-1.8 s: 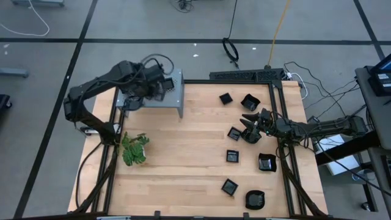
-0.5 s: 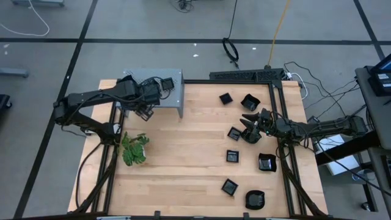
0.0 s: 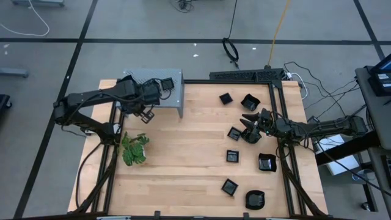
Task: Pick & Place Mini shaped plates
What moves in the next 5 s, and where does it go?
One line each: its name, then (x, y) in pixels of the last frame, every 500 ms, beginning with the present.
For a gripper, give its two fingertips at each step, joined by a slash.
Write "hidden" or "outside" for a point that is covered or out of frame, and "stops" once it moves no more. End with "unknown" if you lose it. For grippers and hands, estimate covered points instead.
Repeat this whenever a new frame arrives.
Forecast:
robot's left gripper: (135, 111)/(135, 111) (145, 94)/(145, 94) (155, 85)/(155, 85) (155, 84)/(156, 84) (158, 80)/(159, 80) (162, 71)/(164, 73) (147, 68)/(148, 69) (143, 72)/(144, 73) (142, 72)/(143, 73) (143, 77)/(143, 79) (144, 81)/(144, 82)
robot's right gripper: (241, 119)/(243, 116) (241, 119)/(243, 116) (241, 119)/(243, 116) (241, 119)/(243, 116) (241, 119)/(243, 116) (241, 119)/(243, 116) (241, 119)/(243, 116) (241, 118)/(243, 114) (245, 113)/(246, 110) (248, 109)/(248, 107) (238, 114)/(240, 111)

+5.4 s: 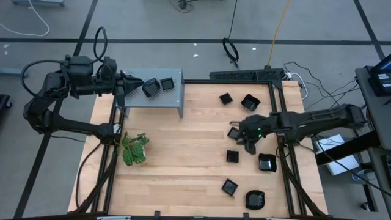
small black square plate: (232, 156) (232, 156) (232, 157) (217, 151) (193, 141) (184, 138) stops
robot's left gripper: (144, 81)/(144, 82) (144, 81)/(144, 83) (142, 85)/(142, 86) (134, 84)/(134, 86) (132, 84)/(132, 85) (132, 86)/(132, 88) (134, 88)/(135, 90) (158, 95)/(158, 97) (177, 103)/(177, 105) (184, 124)/(183, 126) (182, 136)/(182, 138)
robot's right gripper: (235, 143)/(236, 138) (231, 151)/(230, 146) (230, 153)/(229, 149) (215, 149)/(215, 149) (188, 133)/(188, 133) (185, 133)/(185, 133) (186, 129)/(188, 126) (212, 115)/(214, 111) (232, 117)/(233, 113) (237, 121)/(237, 118) (237, 123)/(238, 120)

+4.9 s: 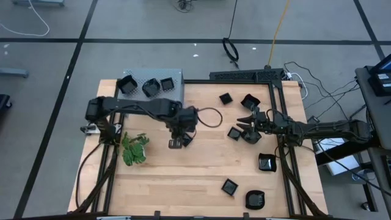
small black square plate: (185, 139) (185, 139) (185, 139) (185, 139) (185, 139) (185, 139) (185, 139) (197, 129) (183, 97) hidden hidden
robot's left gripper: (182, 134)/(182, 136) (183, 140)/(183, 142) (176, 141)/(175, 143) (172, 140)/(171, 141) (181, 144)/(180, 146) (185, 140)/(182, 148) (184, 144)/(183, 145) (198, 138)/(197, 139) (190, 98)/(191, 98) (170, 84)/(171, 85) (168, 86)/(168, 87)

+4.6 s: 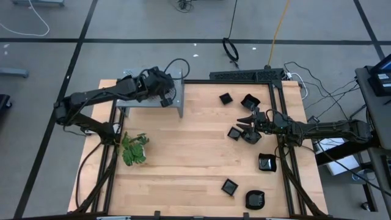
robot's left gripper: (170, 84)/(170, 85) (168, 87)/(169, 87) (171, 85)/(171, 85) (170, 84)/(170, 85) (170, 80)/(173, 87) (176, 65)/(181, 74) (177, 55)/(183, 64) (177, 55)/(183, 64) (176, 54)/(183, 62) (176, 53)/(182, 61) (174, 48)/(181, 57)
robot's right gripper: (237, 124)/(238, 121) (237, 124)/(238, 121) (237, 124)/(238, 121) (237, 124)/(238, 121) (237, 124)/(238, 121) (237, 124)/(238, 121) (237, 124)/(238, 121) (242, 116)/(242, 113) (249, 111)/(248, 108) (244, 104)/(245, 101) (233, 102)/(236, 99)

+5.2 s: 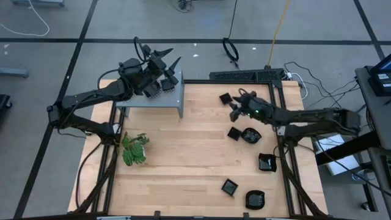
small black square plate: (226, 98) hidden hidden hidden hidden hidden (181, 131) (178, 133) stops
robot's left gripper: (174, 48)/(181, 56) (174, 48)/(181, 57) (174, 49)/(181, 57) (174, 49)/(181, 57) (175, 50)/(182, 59) (171, 52)/(178, 60) (163, 64)/(169, 73) (156, 68)/(162, 78) (157, 71)/(162, 80) stops
robot's right gripper: (228, 101)/(232, 97) (218, 98)/(224, 95) (215, 99)/(220, 97) (217, 102)/(222, 99) (218, 102)/(218, 102) (203, 125)/(203, 125) (181, 134)/(181, 134) (175, 138)/(175, 137) (180, 136)/(181, 131) (220, 136)/(222, 131) (227, 138)/(231, 134)

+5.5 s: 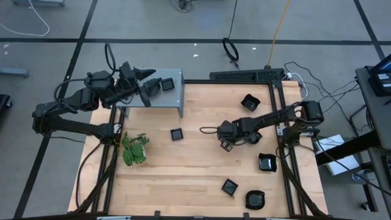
small black square plate: hidden hidden (189, 141) (186, 147) stops
black rounded mini dish: (251, 136) (251, 136) (251, 136) (251, 136) hidden hidden hidden hidden hidden (203, 137) (194, 134)
robot's left gripper: (156, 70)/(162, 78) (157, 70)/(162, 78) (163, 73)/(168, 80) (167, 78)/(172, 85) (169, 83)/(173, 91) (170, 88)/(174, 96) stops
robot's right gripper: (229, 139)/(230, 136) (210, 137)/(210, 137) (187, 145)/(187, 145) (185, 154)/(185, 152) (204, 144)/(205, 138) (241, 139)/(245, 135) (245, 141)/(249, 137) (248, 139)/(248, 139) (213, 143)/(213, 143) (196, 145)/(196, 145) (189, 146)/(189, 141)

